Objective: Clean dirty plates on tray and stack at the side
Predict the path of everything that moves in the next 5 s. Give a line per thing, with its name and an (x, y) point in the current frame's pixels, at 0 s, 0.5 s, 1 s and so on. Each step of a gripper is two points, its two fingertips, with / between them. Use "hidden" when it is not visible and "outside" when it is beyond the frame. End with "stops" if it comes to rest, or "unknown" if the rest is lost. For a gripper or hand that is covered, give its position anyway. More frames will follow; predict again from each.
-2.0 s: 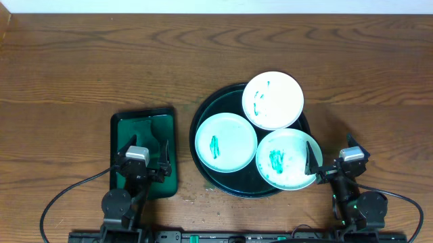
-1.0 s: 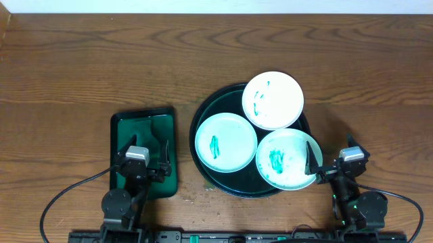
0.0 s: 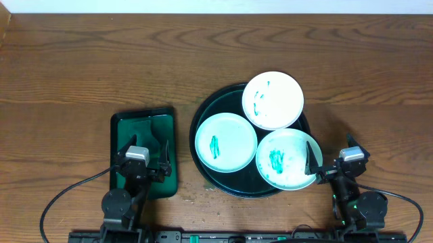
robot's left gripper: (136, 134)/(166, 140) (136, 134)/(166, 140) (136, 134)/(166, 140) (136, 134)/(166, 140) (144, 130)/(174, 140) (144, 127)/(174, 137) (148, 110)/(177, 115) (152, 129)/(179, 131) stops
robot's right gripper: (308, 142)/(345, 135) (308, 142)/(345, 135) (308, 142)/(345, 135) (308, 142)/(345, 135) (308, 142)/(345, 135) (308, 142)/(345, 135) (308, 142)/(345, 135) (305, 143)/(341, 135) (286, 157)/(307, 151) (274, 140)/(301, 138) (249, 138)/(279, 127)

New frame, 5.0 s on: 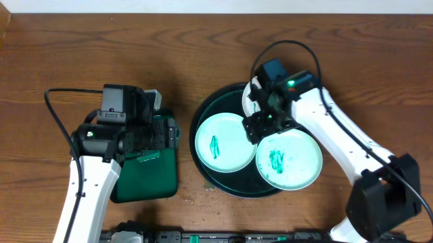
robot's left gripper: (152, 127)/(179, 129) (152, 127)/(179, 129) (151, 128)/(178, 130) (151, 131)/(177, 131) (151, 131)/(177, 131) (160, 132)/(168, 132) (144, 136)/(172, 134) (138, 134)/(156, 131) (131, 138)/(148, 133) (140, 139)/(150, 136) (144, 135)/(148, 134)
robot's right gripper: (249, 138)/(279, 127) (239, 133)/(268, 124) (238, 133)/(269, 133) (240, 138)/(264, 133) (240, 142)/(257, 137) (245, 140)/(251, 138) stops

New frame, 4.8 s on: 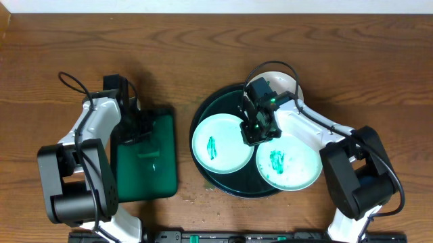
green sponge: (145, 138) (145, 137) (141, 121) (131, 106) (129, 103) (129, 103) (131, 108) (135, 116) (139, 125) (150, 137) (161, 145)
robot's left gripper: (144, 136)/(148, 135) (145, 135)/(147, 135) (136, 113)/(137, 113) (127, 106)/(129, 106) (125, 106)/(126, 105) (125, 106)/(126, 105) (125, 105)/(126, 105) (125, 105)/(126, 105) (127, 121)/(129, 121) (151, 135)/(153, 134) (153, 145)/(155, 144)

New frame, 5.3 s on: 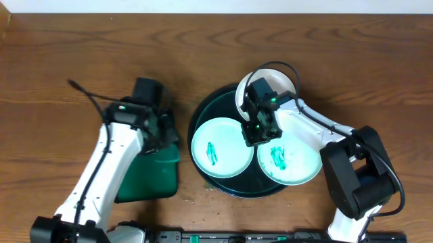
mint green plate: (290, 155) (290, 155) (290, 155) (289, 156) (287, 162) (286, 165) (288, 164) (289, 163) (290, 162) (289, 161) (287, 157)
white plate: (266, 98) (266, 98) (266, 98) (267, 99) (273, 102) (276, 104) (274, 103) (273, 102) (272, 102) (271, 101) (265, 99)
green sponge: (164, 142) (187, 144) (210, 147) (225, 147) (212, 140) (208, 138) (219, 142) (229, 146) (229, 143) (217, 135) (200, 136)
robot's left gripper: (165, 138)/(167, 138) (209, 143)/(211, 143) (231, 143)/(232, 143) (220, 148)/(221, 148) (201, 143)/(202, 143) (204, 132)/(206, 132) (224, 138)/(225, 138) (241, 148)/(242, 148) (232, 142)/(233, 142) (211, 131)/(213, 131) (196, 136)/(198, 136)

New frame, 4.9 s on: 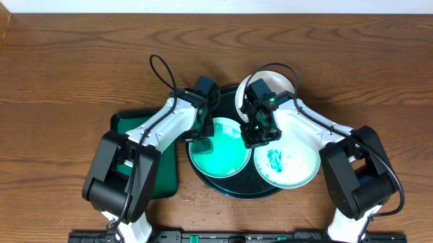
mint green plate: (220, 148) (221, 149) (221, 151) (221, 151) (221, 151) (220, 151) (219, 151) (227, 140) (241, 126) stops
mint green plate: (287, 158) (287, 155) (288, 153) (288, 153) (288, 153) (287, 151) (286, 146) stops
white plate: (266, 99) (263, 98) (260, 97) (260, 97) (260, 97) (258, 97) (250, 97) stops
green sponge: (202, 136) (194, 136) (180, 137) (140, 140) (143, 152) stops
robot's left gripper: (196, 136)/(198, 136) (197, 139)/(198, 139) (174, 130)/(175, 130) (136, 136)/(137, 136) (132, 148)/(154, 142) (127, 141)/(152, 132) stops
robot's right gripper: (249, 145)/(249, 145) (249, 145)/(249, 145) (250, 146)/(250, 146) (250, 146)/(250, 146) (249, 146)/(249, 146) (246, 142)/(246, 142) (243, 135)/(243, 135) (251, 122)/(251, 122) (256, 107)/(256, 107) (245, 108)/(245, 108) (241, 109)/(241, 109)

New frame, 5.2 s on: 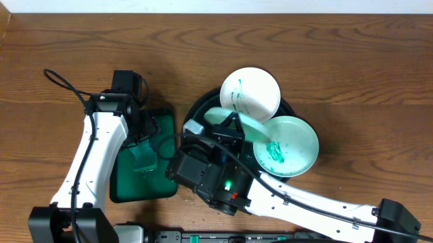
mint green plate: (238, 125) (234, 131) (234, 131) (232, 130) (249, 106) (307, 76) (344, 83) (336, 93) (335, 95) stops
robot's right gripper: (235, 114)/(235, 114) (234, 119)/(234, 119) (241, 118)/(241, 118) (237, 119)/(237, 119) (252, 100)/(252, 100) (346, 71)/(346, 71) (381, 95)/(381, 95) (360, 99)/(371, 105) (348, 83)/(371, 91) (307, 121)/(328, 124) (301, 137)/(319, 141)

